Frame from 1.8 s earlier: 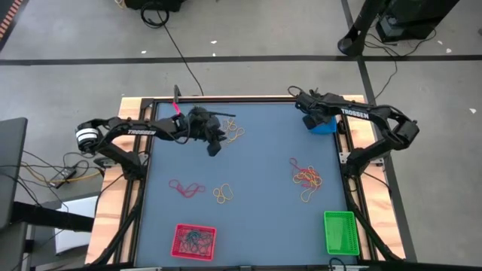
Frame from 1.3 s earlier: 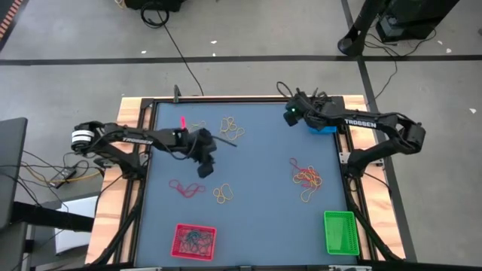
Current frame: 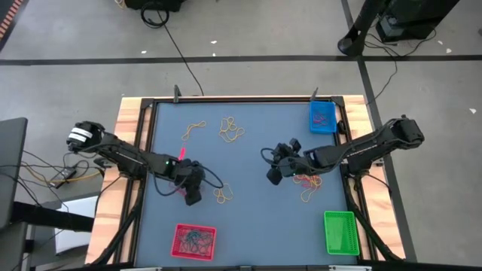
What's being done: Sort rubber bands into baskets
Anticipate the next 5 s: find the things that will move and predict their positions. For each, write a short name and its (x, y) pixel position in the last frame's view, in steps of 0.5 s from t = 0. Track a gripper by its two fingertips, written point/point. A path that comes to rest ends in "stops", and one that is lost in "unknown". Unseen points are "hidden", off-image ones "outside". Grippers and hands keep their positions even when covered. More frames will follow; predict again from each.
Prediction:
red rubber band: (194, 190) (193, 189) (196, 187) (211, 179) (220, 177) (224, 175) (241, 166) (278, 148) (303, 132) (316, 121) (320, 117)
red rubber band: (179, 187) (179, 187) (183, 187) (191, 184) stops
robot's left gripper: (199, 185)/(200, 188) (200, 186)/(201, 188) (206, 188)/(207, 188) (226, 177)/(226, 177) (232, 166)/(232, 166) (232, 165)/(232, 166) (214, 168)/(215, 174) (206, 170)/(207, 176) (208, 170)/(209, 176) (216, 169)/(218, 175) (216, 170)/(218, 175)
robot's right gripper: (267, 160)/(272, 153) (266, 161)/(271, 155) (260, 161)/(264, 156) (237, 178)/(239, 173) (232, 173)/(234, 167) (236, 166)/(236, 166) (247, 161)/(247, 161) (276, 138)/(276, 138) (305, 111)/(306, 111) (319, 104)/(320, 104) (327, 98)/(328, 98)

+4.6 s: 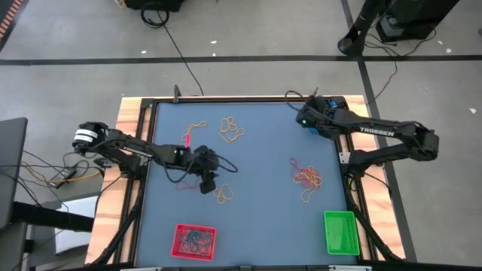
red rubber band: (190, 184) (190, 184) (190, 184) (190, 184) (190, 184) (190, 183) (203, 179) (216, 178) (220, 178) (222, 178) (245, 160)
robot's left gripper: (217, 170)/(219, 175) (216, 170)/(217, 175) (214, 173)/(215, 178) (196, 175)/(197, 181) (197, 178)/(198, 183) (198, 182)/(198, 183) (212, 176)/(212, 176) (222, 175)/(222, 175) (224, 174)/(224, 174) (222, 171)/(222, 175) (222, 169)/(223, 176)
robot's right gripper: (321, 103)/(321, 103) (326, 99)/(327, 99) (318, 110)/(322, 109) (321, 113)/(332, 111) (299, 124)/(309, 120) (270, 145)/(276, 140) (246, 167)/(249, 159) (226, 176)/(229, 168) (225, 177)/(226, 172) (228, 169)/(228, 169) (251, 146)/(251, 146)

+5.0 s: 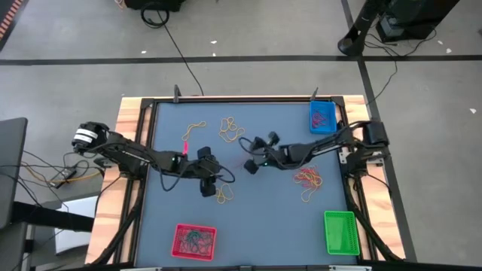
red rubber band: (245, 160) (270, 147) (295, 133) (313, 123) (317, 120) hidden hidden hidden hidden hidden hidden
blue plastic basket: (323, 117) (323, 117) (323, 117) (323, 117) (323, 117) (323, 117) (322, 117) (317, 117) (314, 113) stops
robot's right gripper: (251, 146)/(251, 146) (292, 113)/(292, 113) (318, 105)/(318, 105) (327, 109)/(327, 109) (331, 110)/(332, 110) (324, 112)/(326, 112) (326, 112)/(332, 111) (295, 134)/(300, 130) (309, 126)/(314, 124) (300, 123)/(305, 121) (315, 121)/(319, 119)

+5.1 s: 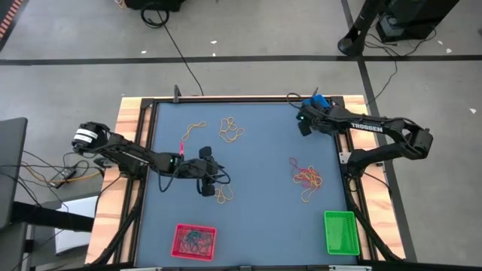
red rubber band: (300, 169) (300, 169) (300, 169) (300, 169) (300, 169) (300, 169) (300, 169) (300, 169) (300, 166) (301, 152) (311, 125)
robot's right gripper: (317, 119)/(322, 117) (319, 126)/(322, 125) (313, 128)/(316, 127) (324, 131)/(327, 130) (320, 131)/(323, 130) (307, 130)/(310, 129) (295, 157)/(297, 155) (295, 163)/(297, 162) (295, 162)/(295, 162) (302, 132)/(302, 132) (320, 105)/(320, 105)

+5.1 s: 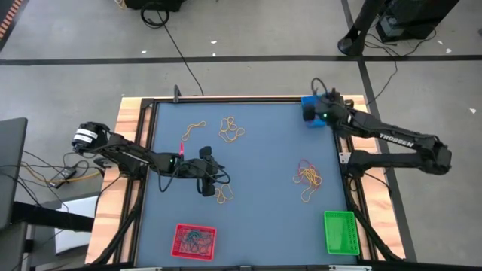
red rubber band: (309, 172) (309, 172) (309, 172) (309, 172) (309, 172) (309, 172) (309, 172) (309, 171) (308, 168) (306, 161) (299, 156)
robot's right gripper: (320, 100)/(320, 100) (323, 91)/(323, 91) (317, 108)/(318, 108) (309, 114)/(314, 113) (304, 153)/(307, 150) (311, 163)/(314, 161) (308, 164)/(311, 161) (310, 167)/(313, 164) (306, 162)/(306, 161) (301, 147)/(301, 147) (295, 143)/(295, 143)

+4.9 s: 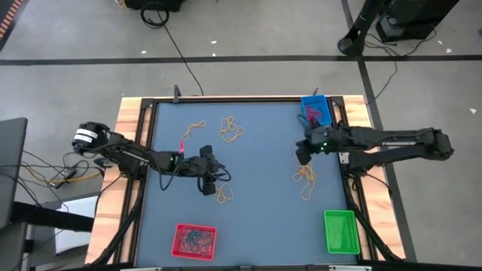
red rubber band: (303, 157) (285, 152) (285, 139) (310, 109) (313, 113) stops
tangle of yellow rubber bands: (305, 179) (299, 176) (294, 175) stops
robot's right gripper: (296, 144)/(296, 144) (290, 138)/(290, 138) (293, 123)/(293, 123) (321, 98)/(321, 98) (322, 99)/(324, 98) (308, 111)/(313, 109) (290, 146)/(293, 144) (287, 162)/(290, 159) (289, 164)/(290, 161) (288, 163)/(288, 163) (292, 181)/(292, 181)

